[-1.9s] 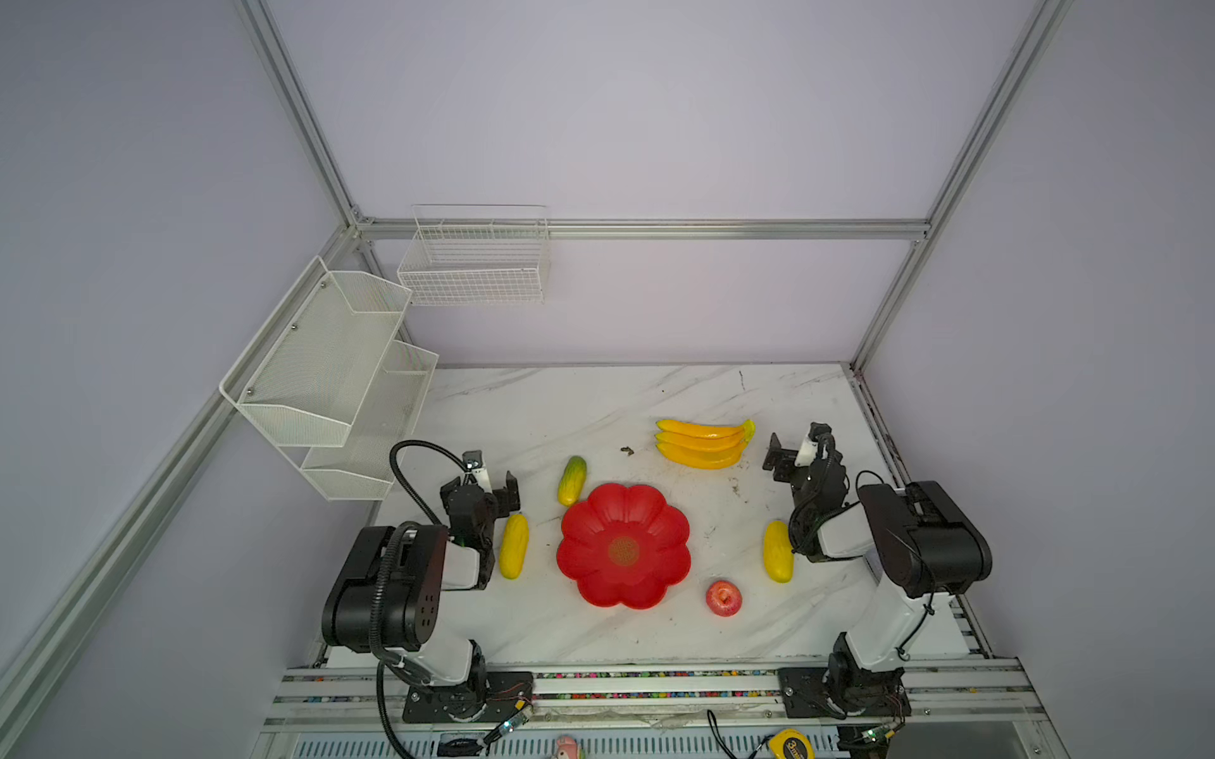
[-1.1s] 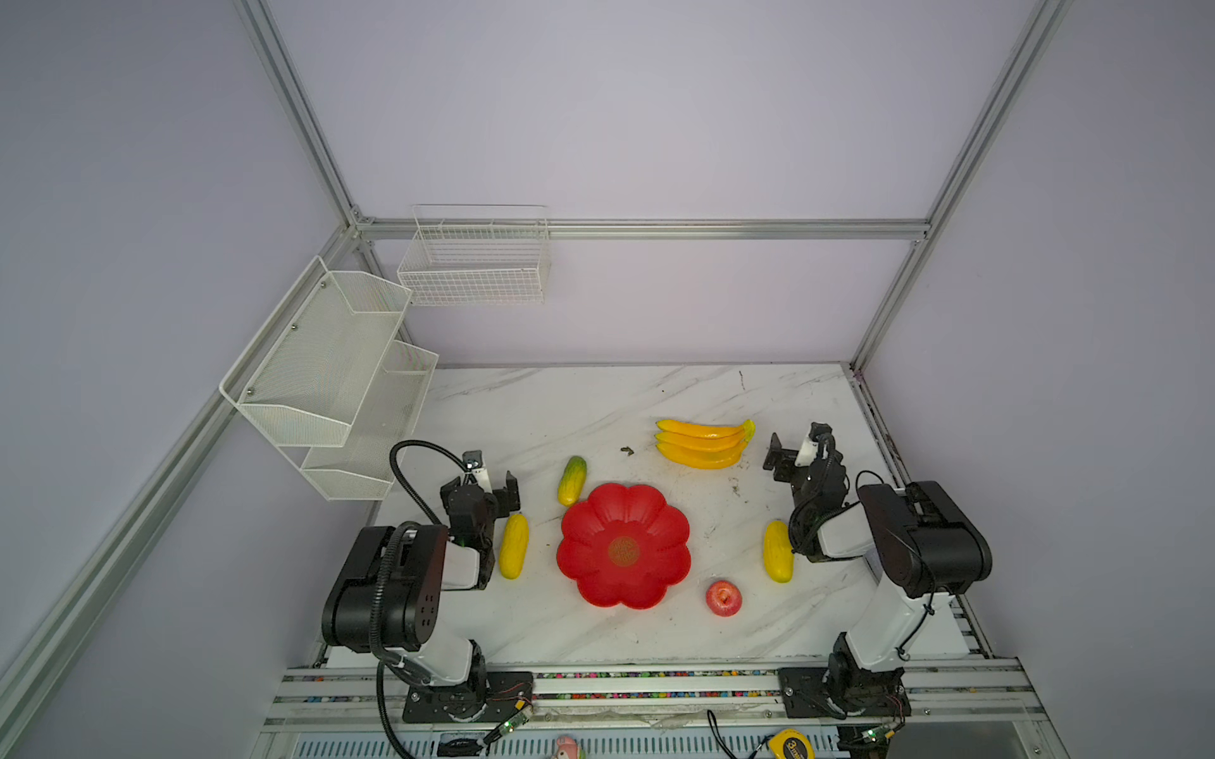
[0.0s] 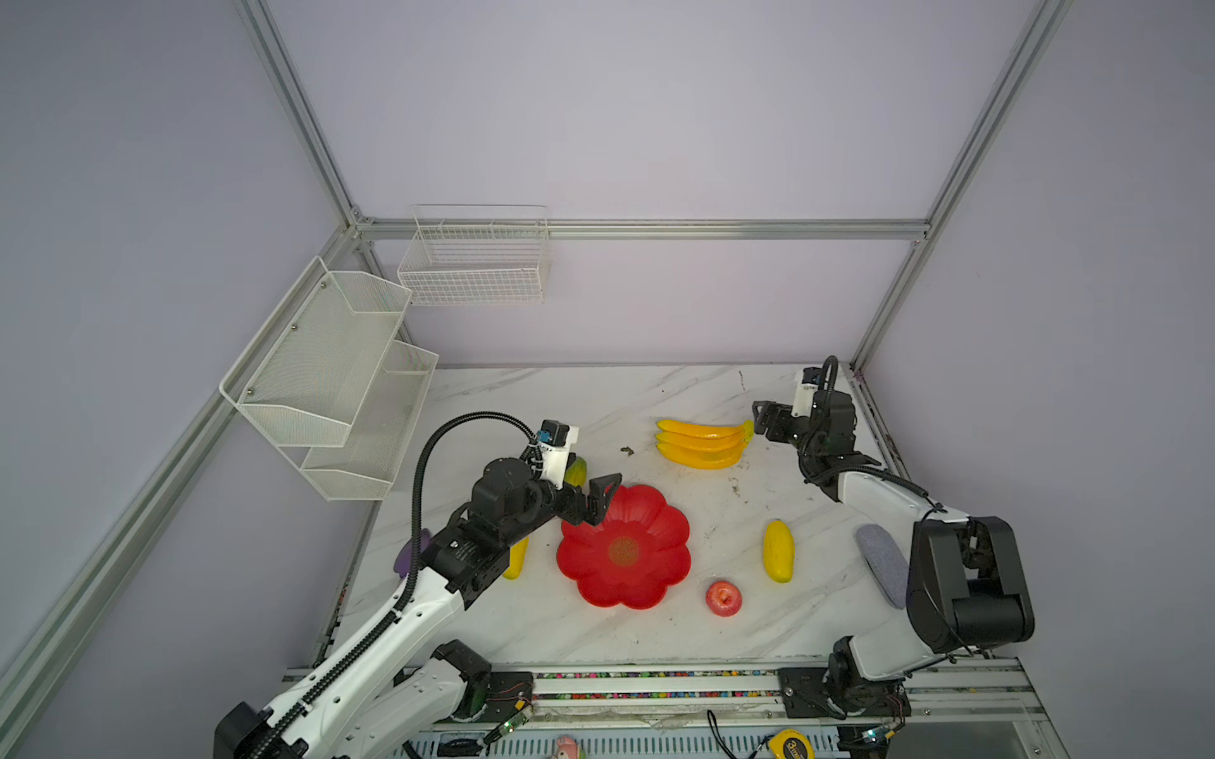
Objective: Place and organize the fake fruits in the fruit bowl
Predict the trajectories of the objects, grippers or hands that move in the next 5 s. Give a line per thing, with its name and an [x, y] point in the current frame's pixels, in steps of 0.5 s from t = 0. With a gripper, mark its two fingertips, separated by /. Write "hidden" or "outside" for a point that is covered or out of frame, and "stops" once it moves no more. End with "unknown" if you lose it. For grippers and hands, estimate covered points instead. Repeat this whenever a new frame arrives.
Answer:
yellow banana bunch: [702, 444] [702, 444] [702, 444] [692, 437] [659, 459] [623, 526] [630, 539] stops
robot's left gripper: [576, 457]/[619, 477] [581, 479]/[626, 497] [576, 476]/[622, 493] [567, 477]/[614, 493] [528, 495]/[580, 504] [522, 513]/[573, 525] [544, 525]/[591, 544] [505, 524]/[558, 533] [489, 532]/[533, 528] [495, 538]/[531, 531] [503, 545]/[524, 541]
robot's right gripper: [754, 404]/[788, 409] [728, 417]/[755, 420] [732, 428]/[749, 430] [734, 430]/[739, 431] [695, 426]/[699, 425] [654, 489]/[658, 487] [656, 501]/[661, 499] [647, 502]/[659, 495] [644, 482]/[676, 464] [577, 551]/[602, 509] [578, 574]/[604, 535]

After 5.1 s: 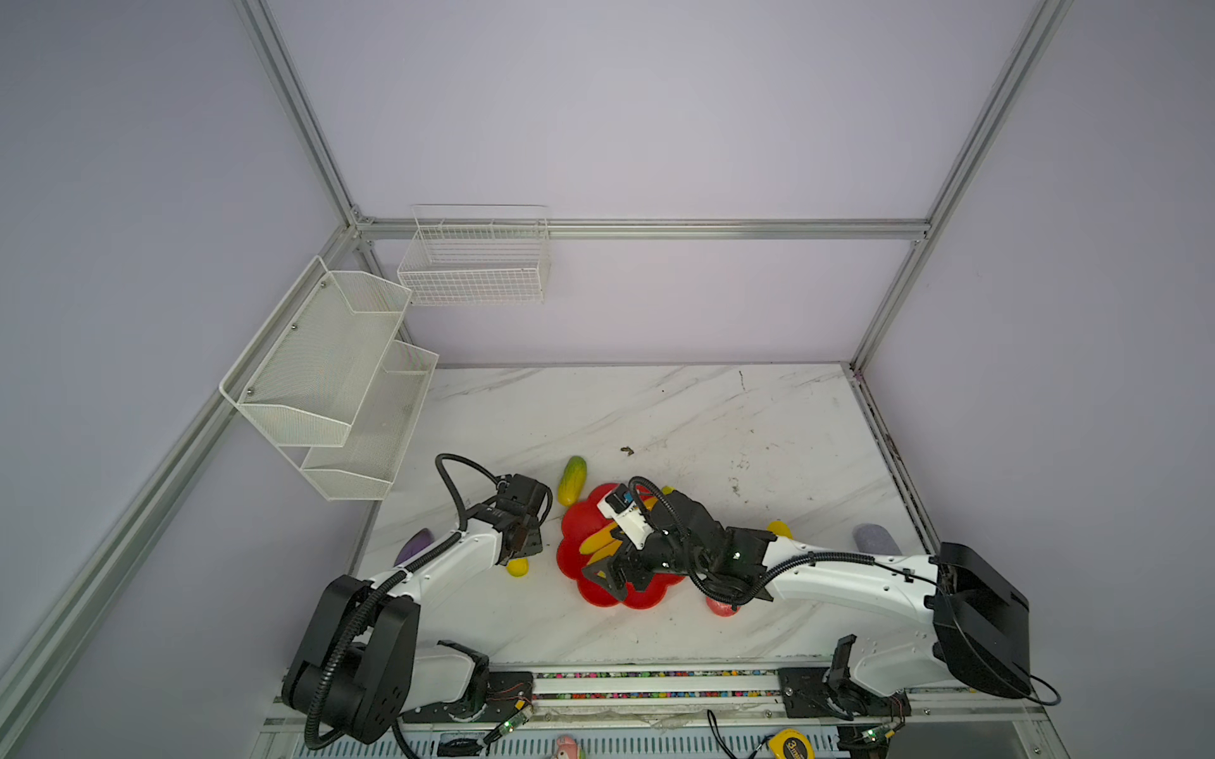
oblong yellow fruit: [518, 545] [563, 485] [599, 496] [606, 509] [606, 523] stops
green-yellow mango: [571, 480] [571, 480] hidden hidden hidden [571, 480] [571, 480] [571, 480] [566, 469] [562, 446] [574, 522]
robot's left gripper: [503, 544]/[522, 540] [558, 483]/[576, 489] [599, 485]/[612, 499] [610, 498]/[622, 515] [607, 487]/[626, 514] [574, 425]/[610, 449] [545, 468]/[580, 477] [552, 479]/[580, 484] [554, 469]/[570, 471] [550, 454]/[567, 456] [561, 532]/[577, 534]
robot's right gripper: [583, 573]/[610, 535] [625, 530]/[657, 505] [642, 534]/[675, 511] [645, 531]/[678, 509] [646, 529]/[680, 508] [638, 531]/[672, 510] [628, 534]/[662, 513] [625, 537]/[659, 516] [625, 536]/[658, 515] [629, 537]/[662, 516] [635, 540]/[668, 520]

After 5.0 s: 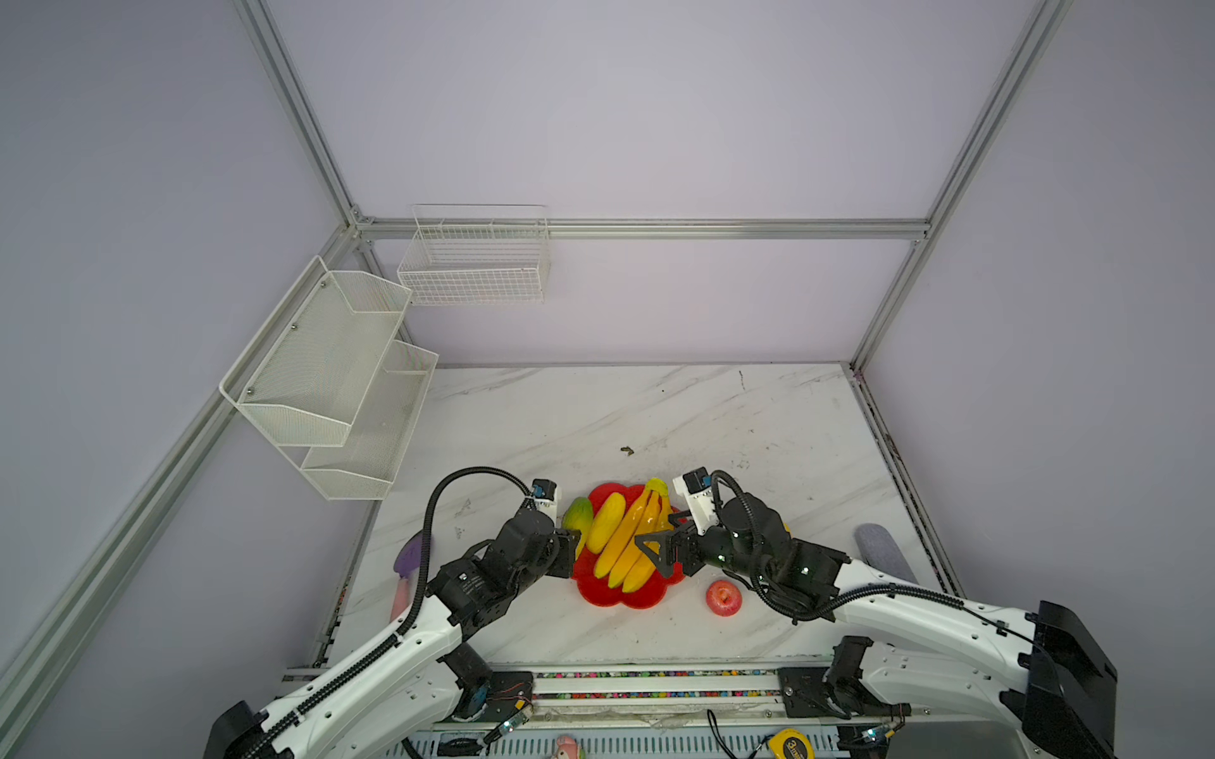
plump ridged yellow fruit: [777, 550] [777, 550] [777, 550] [777, 550] [773, 547] [770, 543] [721, 510] [672, 534] [664, 541] stops
robot's left gripper: [561, 533]/[577, 535] [566, 542]/[583, 544] [561, 541]/[592, 546] [616, 527]/[654, 565] [658, 520]/[690, 569] [643, 505]/[679, 554] [604, 493]/[649, 532] [585, 512]/[628, 552] [584, 513]/[627, 553] [588, 516]/[630, 556] [593, 518]/[634, 559]
robot's right gripper: [636, 540]/[668, 520] [634, 544]/[667, 524] [649, 527]/[686, 520] [752, 500]/[793, 526] [767, 530]/[810, 554] [765, 539]/[789, 551] [716, 508]/[735, 515] [660, 535]/[678, 539] [660, 538]/[680, 543] [661, 544]/[684, 549] [672, 544]/[707, 551]

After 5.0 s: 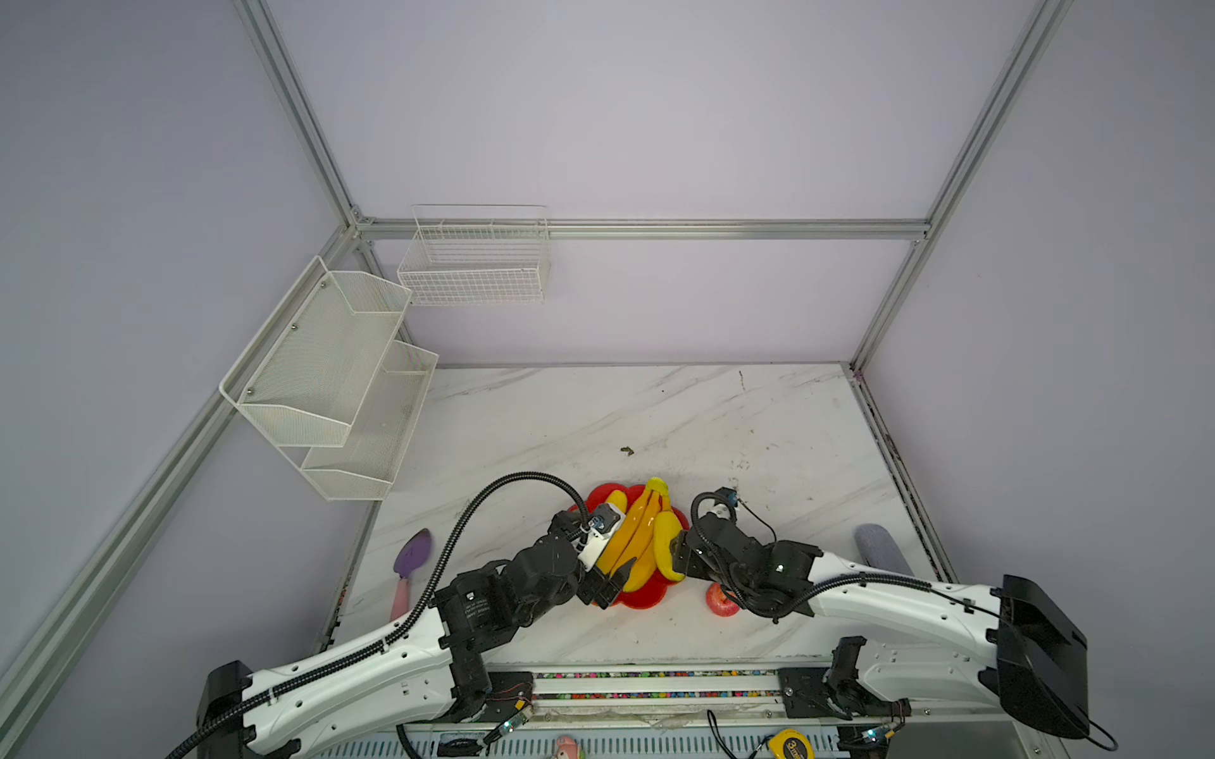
red apple: [723, 598] [723, 598] hidden hidden [674, 562] hidden hidden hidden hidden [632, 526] [632, 526]
robot's left gripper: [593, 518]/[634, 559] [626, 523]/[660, 571] [621, 522]/[655, 571] [617, 522]/[652, 571] [588, 509]/[630, 551] [564, 503]/[612, 538] [538, 500]/[591, 528] [539, 500]/[591, 528] [511, 472]/[568, 484] [444, 493]/[494, 482] [454, 480]/[501, 473]
robot's right gripper: [672, 544]/[707, 551] [706, 579]/[746, 585] [705, 595]/[745, 597] [705, 594]/[736, 596] [659, 559]/[688, 556] [610, 553]/[639, 546] [616, 540]/[644, 534] [605, 535]/[642, 526] [706, 421]/[753, 430] [764, 448]/[810, 457] [797, 430]/[838, 444]

